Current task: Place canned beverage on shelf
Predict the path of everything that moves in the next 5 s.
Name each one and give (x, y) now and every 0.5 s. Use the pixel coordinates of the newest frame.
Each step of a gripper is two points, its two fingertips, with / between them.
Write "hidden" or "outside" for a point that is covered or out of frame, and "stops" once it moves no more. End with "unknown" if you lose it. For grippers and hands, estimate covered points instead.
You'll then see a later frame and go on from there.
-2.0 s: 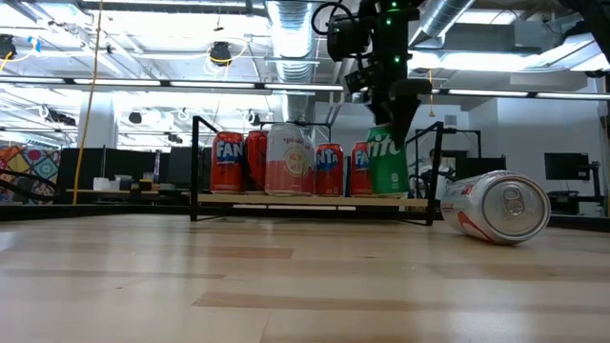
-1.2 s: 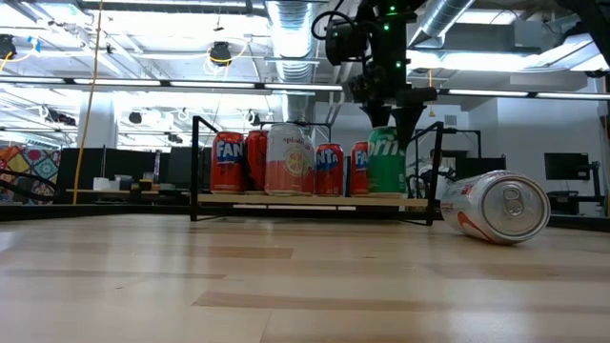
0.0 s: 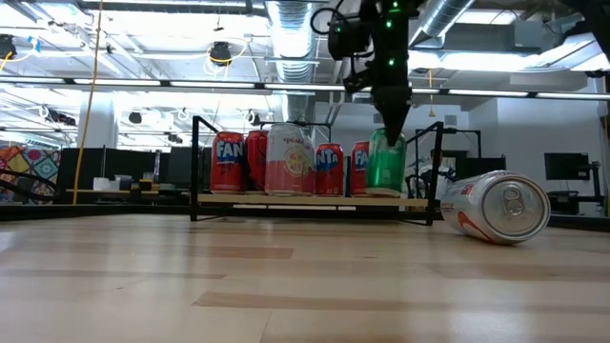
green Sprite can: (386, 162) (374, 171) (364, 178) (365, 178) (365, 178) (364, 178) (376, 172) (382, 135) (399, 147) (399, 153) (394, 157)
robot's right gripper: (391, 144)/(389, 137) (390, 146)/(386, 138) (356, 139)/(362, 135) (348, 141)/(381, 144) (346, 140)/(383, 144) (342, 178)/(380, 186) (357, 188)/(388, 190) (359, 130)/(390, 134) (387, 154)/(416, 162) (379, 174)/(409, 178) (364, 195)/(406, 196)

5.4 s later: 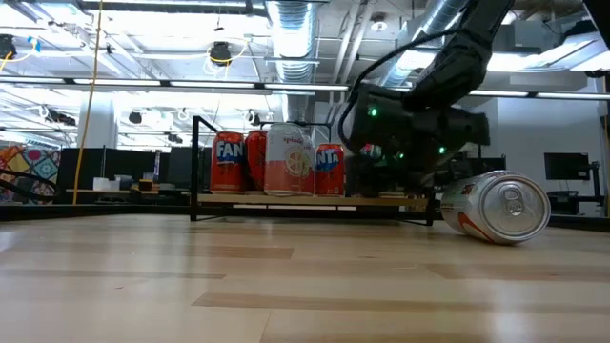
robot's right gripper: (367, 194)/(410, 191) (376, 160)/(418, 157) (380, 115)/(413, 112) (374, 102)/(403, 118) (361, 121)/(392, 126) (366, 126)/(397, 122) (364, 128)/(397, 124) (372, 143)/(401, 137) (380, 143)/(397, 137) (373, 143)/(374, 136) (374, 144)/(365, 139)

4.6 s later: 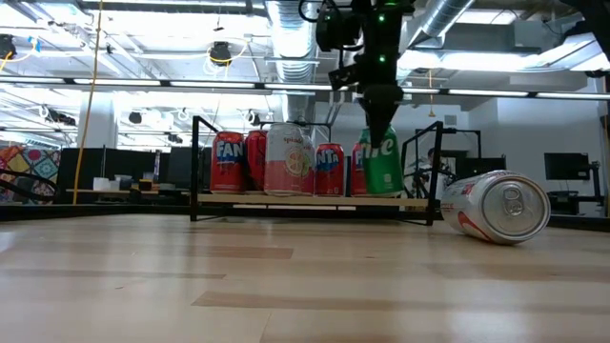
green Sprite can: (381, 161) (383, 156) (385, 151) (387, 147) (386, 149) (387, 149) (387, 150) (386, 152) (394, 159) stops
robot's right gripper: (375, 143)/(372, 137) (373, 143)/(364, 139) (374, 140)/(364, 139) (392, 131)/(378, 130) (392, 131)/(374, 124) (397, 134)/(371, 125) (398, 134)/(371, 125) (397, 134)/(369, 126) (403, 140)/(376, 132) (401, 143)/(374, 135) (402, 143)/(372, 136)

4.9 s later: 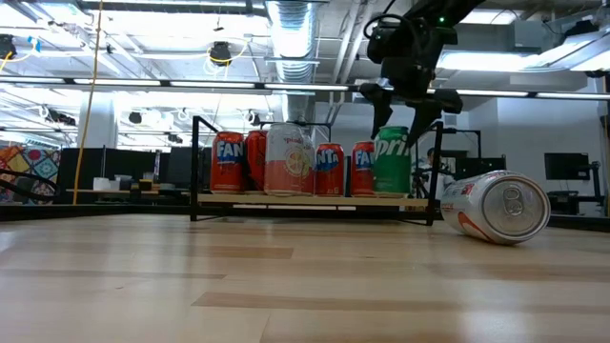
robot's right gripper: (401, 143)/(373, 136) (400, 142)/(368, 134) (382, 127)/(351, 122) (424, 121)/(447, 131) (268, 62)/(297, 68) (267, 123)/(300, 126) (273, 125)/(307, 126) (275, 127)/(309, 129) (264, 121)/(296, 127) (264, 125)/(295, 131) (271, 132)/(295, 136)

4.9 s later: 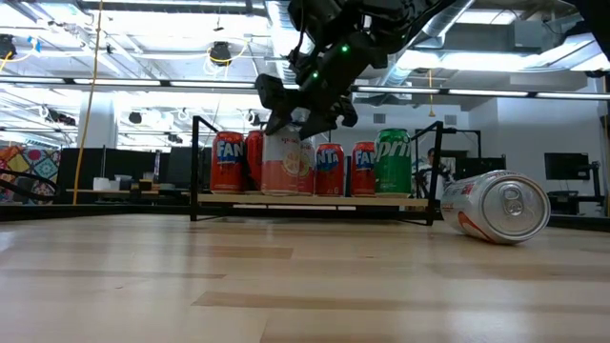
white and pink Spindrift can: (281, 159) (285, 160) (284, 160) (283, 160) (278, 160) (280, 160) (283, 160) (287, 160) (293, 161) stops
robot's right gripper: (269, 130)/(296, 135) (280, 136)/(303, 139) (277, 134)/(297, 134) (267, 129)/(298, 132) (265, 127)/(295, 131) (268, 134)/(297, 139) (273, 138)/(295, 143) (283, 139)/(306, 143) (286, 138)/(310, 143) (289, 139)/(313, 143) (281, 142)/(309, 145)

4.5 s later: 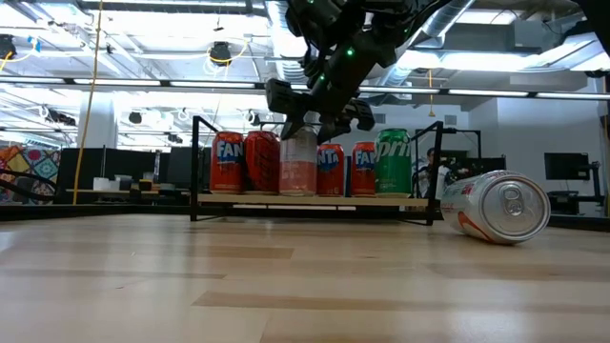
robot's right gripper: (289, 139)/(313, 144) (281, 142)/(309, 146) (279, 144)/(310, 147) (313, 123)/(343, 125) (337, 30)/(363, 46) (277, 68)/(294, 66) (255, 105)/(274, 101) (292, 124)/(308, 108) (283, 117)/(307, 110) (276, 122)/(305, 124) (281, 136)/(307, 132)

